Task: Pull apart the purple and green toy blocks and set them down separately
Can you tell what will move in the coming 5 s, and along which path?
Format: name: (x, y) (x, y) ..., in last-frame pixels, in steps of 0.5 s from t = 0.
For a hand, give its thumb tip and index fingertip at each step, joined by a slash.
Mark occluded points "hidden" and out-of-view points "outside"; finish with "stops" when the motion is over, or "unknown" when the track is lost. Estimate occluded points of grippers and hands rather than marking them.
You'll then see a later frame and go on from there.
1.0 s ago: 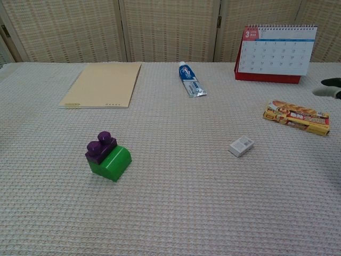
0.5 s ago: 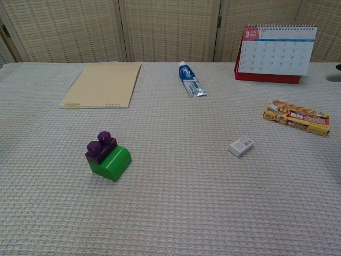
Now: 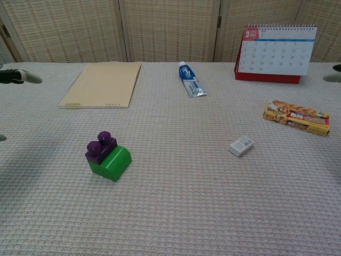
purple toy block: (101, 148) (101, 148) (101, 148) (101, 148) (101, 148) (101, 150) (99, 144) (98, 126) (105, 106) (119, 92) (132, 86)
green toy block: (110, 162) (110, 162) (110, 162) (110, 162) (110, 162) (112, 164) (111, 158) (110, 140) (117, 120) (132, 107) (146, 101)
left robot hand: (5, 138)/(41, 82) (61, 148)/(85, 98) (86, 159)/(102, 115) (92, 167)/(110, 129) (93, 168)/(110, 134) (96, 167)/(110, 137) (96, 161)/(107, 130) (96, 143)/(101, 112) (105, 122)/(105, 92) (120, 109)/(117, 77) (135, 103)/(128, 72)
right robot hand: (340, 133)/(323, 78) outside outside outside outside outside (340, 131)/(327, 73) (300, 141)/(283, 85) (250, 142)/(238, 92) (209, 132)/(206, 91) (175, 122)/(176, 89)

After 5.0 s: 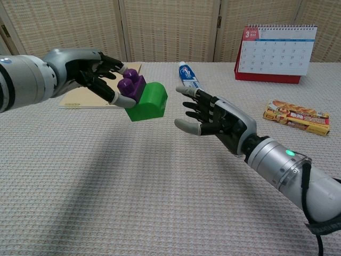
purple toy block: (132, 86) (141, 86) (148, 91) (142, 80) (124, 77) (94, 102) (94, 132) (110, 144) stops
green toy block: (146, 101) (156, 100) (165, 103) (175, 105) (182, 105) (200, 108) (221, 133) (217, 135) stops
left robot hand: (135, 103)/(128, 72) (145, 102)/(137, 73) (152, 108)/(143, 76) (145, 96)/(136, 66) (125, 92)/(118, 62) (94, 117)/(91, 87) (89, 144)/(93, 114) (89, 144)/(98, 104) (70, 128)/(84, 79) outside outside
right robot hand: (175, 122)/(176, 89) (165, 117)/(172, 87) (166, 111)/(178, 86) (178, 112)/(189, 89) (185, 113)/(193, 87) (204, 122)/(201, 86) (228, 146)/(216, 112) (235, 145)/(219, 97) (275, 134)/(254, 81) (340, 137)/(326, 82) (340, 143)/(315, 89)

